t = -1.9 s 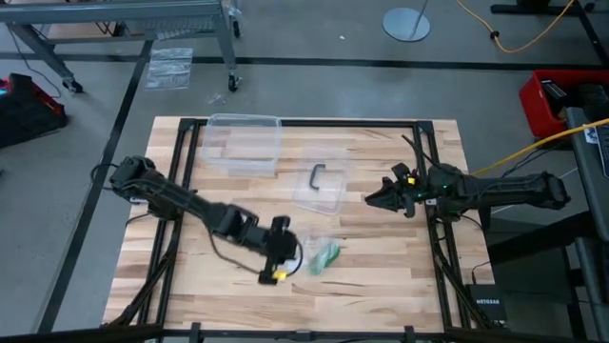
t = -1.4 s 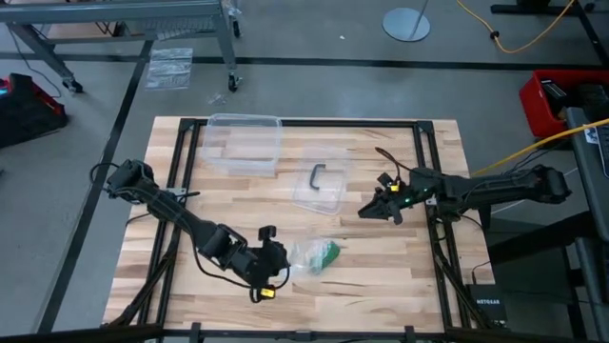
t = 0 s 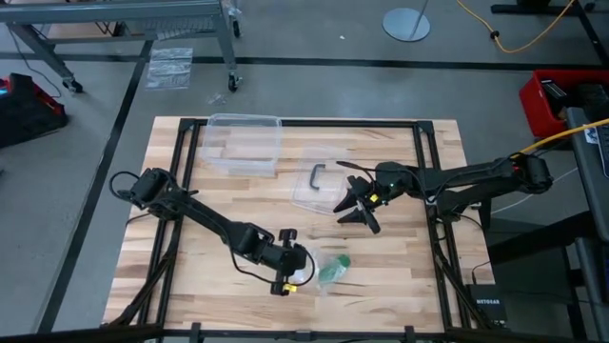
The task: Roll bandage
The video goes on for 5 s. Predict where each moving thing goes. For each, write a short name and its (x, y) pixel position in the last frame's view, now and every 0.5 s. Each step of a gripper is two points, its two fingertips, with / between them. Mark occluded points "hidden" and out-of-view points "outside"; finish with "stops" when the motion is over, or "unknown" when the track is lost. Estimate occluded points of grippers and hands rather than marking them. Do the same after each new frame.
clear plastic bag: (318, 271) (325, 268) (326, 268) (328, 268) (330, 269) (331, 270) (332, 267) (332, 262) stops
robot's left gripper: (301, 267)/(301, 267) (309, 261)/(309, 261) (310, 261)/(310, 261) (310, 261)/(310, 261) (313, 262)/(313, 262) (313, 262)/(313, 262) (313, 262)/(313, 262) (320, 257)/(321, 262) (315, 246)/(316, 257) (321, 232)/(324, 242) (323, 235)/(324, 238)
robot's right gripper: (337, 222)/(334, 212) (336, 245)/(331, 234) (331, 249)/(325, 238) (331, 253)/(325, 242) (328, 260)/(322, 249) (327, 259)/(325, 255) (328, 258)/(327, 258) (326, 244)/(326, 244) (330, 245)/(330, 245) (327, 242)/(327, 242) (325, 241)/(325, 241)

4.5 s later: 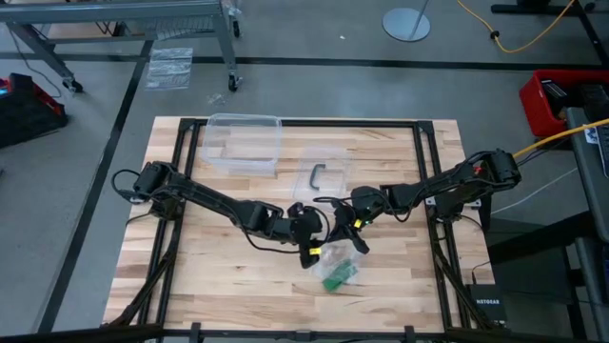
robot's left gripper: (321, 232)/(324, 242) (323, 235)/(324, 238) (323, 236)/(323, 237) (319, 240)/(319, 241) (318, 240)/(318, 241) (316, 240)/(316, 240) (318, 240)/(319, 241) (324, 239)/(324, 239) (324, 239)/(324, 240) (323, 241)/(323, 243) (318, 244)/(318, 246)

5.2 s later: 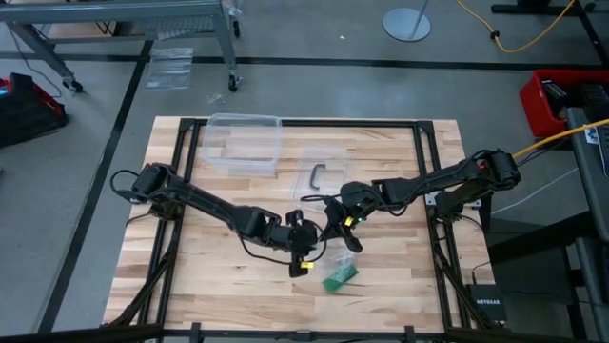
clear plastic bag: (333, 256) (329, 254) (325, 252) (327, 249) (334, 249) (340, 254) (339, 255) (334, 249) (329, 238) (322, 228) (308, 218)
robot's left gripper: (314, 248)/(314, 250) (303, 255)/(303, 258) (296, 261)/(297, 263) (301, 260)/(301, 262) (298, 249)/(300, 258) (311, 237)/(314, 246) (317, 238)/(320, 246) (323, 241)/(325, 250) (324, 240)/(325, 240) (312, 224)/(312, 224) (299, 212)/(299, 212)
robot's right gripper: (319, 240)/(319, 240) (313, 235)/(313, 235) (316, 230)/(316, 230) (326, 231)/(326, 231) (328, 232)/(328, 232) (330, 241)/(330, 241) (331, 241)/(331, 241) (325, 238)/(325, 238) (322, 237)/(322, 237) (321, 234)/(320, 231) (318, 228)/(316, 220)

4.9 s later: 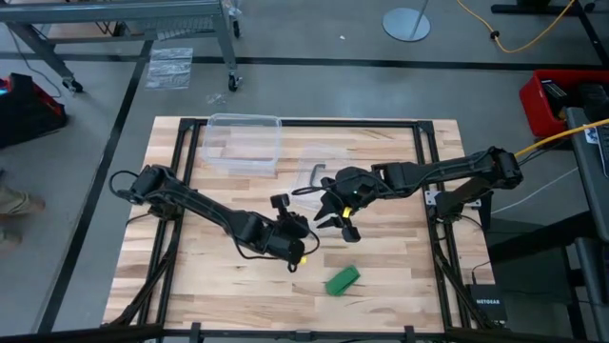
clear plastic bag: (312, 221) (291, 204) (270, 186) (249, 169) (286, 183) (315, 192) (315, 178) (313, 174) (319, 175) (321, 175) (314, 175)
robot's left gripper: (304, 216)/(304, 216) (280, 186)/(280, 186) (255, 162)/(255, 162) (236, 177)/(236, 177) (275, 211)/(275, 211) (307, 199)/(307, 199) (315, 183)/(315, 183) (312, 180)/(312, 180) (309, 176)/(309, 176) (315, 184)/(315, 184) (317, 195)/(317, 195)
robot's right gripper: (318, 228)/(315, 221) (326, 225)/(324, 218) (346, 215)/(345, 207) (372, 205)/(371, 198) (358, 210)/(356, 204) (341, 206)/(341, 201) (329, 184)/(332, 179) (317, 180)/(320, 176) (318, 196)/(321, 190) (323, 196)/(327, 190) (323, 176)/(328, 171)

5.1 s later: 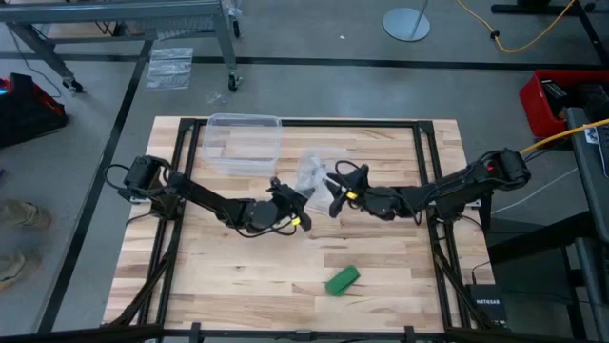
clear plastic bag: (312, 175) (319, 177) (322, 175) (320, 169) (319, 167) (318, 165) (318, 164) stops
robot's left gripper: (315, 190)/(315, 190) (313, 180)/(313, 180) (315, 177)/(315, 177) (318, 184)/(318, 184) (317, 180)/(317, 180) (317, 176)/(317, 176) (316, 174)/(316, 174) (317, 175)/(317, 175) stops
robot's right gripper: (323, 179)/(327, 175) (322, 198)/(325, 192) (314, 210)/(317, 203) (316, 186)/(320, 181) (314, 194)/(319, 188) (315, 198)/(319, 192) (324, 201)/(329, 195) (322, 200)/(327, 194) (316, 192)/(321, 186) (318, 189)/(324, 184) (319, 188)/(325, 183)

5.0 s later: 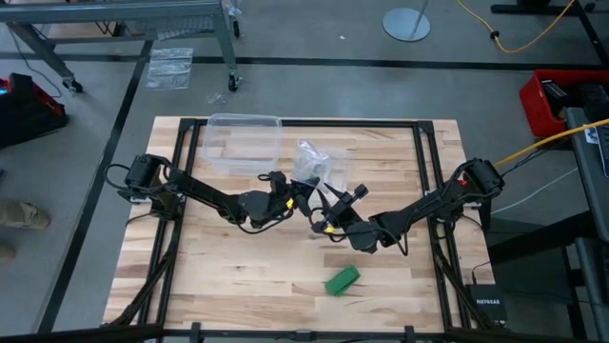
robot's left gripper: (319, 179)/(319, 179) (319, 181)/(319, 181) (319, 184)/(319, 184) (319, 183)/(319, 183) (319, 183)/(319, 183) (319, 190)/(319, 190) (318, 191)/(322, 196) (317, 208)/(320, 217) (314, 233)/(316, 241) (320, 221)/(322, 228) (316, 208)/(317, 212)
robot's right gripper: (319, 188)/(325, 183) (320, 185)/(327, 181) (323, 183)/(324, 183) (329, 180)/(330, 179) (331, 182)/(331, 182) (336, 181)/(336, 181) (337, 180)/(337, 180) (339, 179)/(339, 179) (339, 179)/(339, 179) (336, 181)/(336, 181) (330, 185)/(331, 185)

